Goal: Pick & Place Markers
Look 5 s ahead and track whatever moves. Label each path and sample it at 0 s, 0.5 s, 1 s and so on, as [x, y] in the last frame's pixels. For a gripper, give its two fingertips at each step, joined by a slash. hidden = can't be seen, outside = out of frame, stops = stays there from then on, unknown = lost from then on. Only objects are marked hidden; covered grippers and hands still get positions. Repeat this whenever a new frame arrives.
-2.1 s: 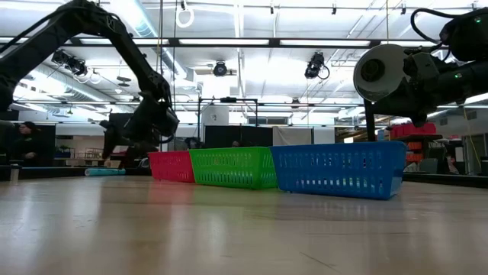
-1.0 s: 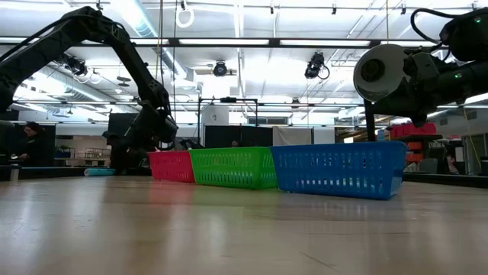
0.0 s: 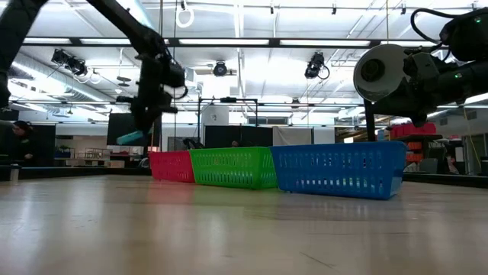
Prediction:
teal marker: [135, 135] [154, 114] [171, 111] [188, 105] [205, 98] [219, 96] [237, 90] [239, 110] hidden hidden hidden
robot's left gripper: [140, 134]/[143, 135] [158, 109]/[161, 109] [176, 107]/[178, 106] [199, 100]/[199, 100] [215, 90]/[213, 91] [226, 91]/[223, 92] [253, 82]/[250, 82] [237, 115]/[233, 115] [245, 145]/[241, 145] [248, 170]/[243, 172] [261, 145]/[249, 148]

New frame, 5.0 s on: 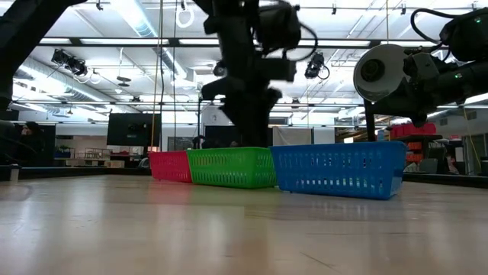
robot's left gripper: [261, 145]/[249, 148] [281, 105]/[269, 105] [279, 87]/[273, 73] [240, 46]/[247, 37] [186, 32]/[189, 19] [155, 43]/[155, 32] [140, 48]/[137, 37] [139, 75]/[135, 65] [140, 88]/[133, 78] [139, 92]/[134, 75] [140, 87]/[134, 69]

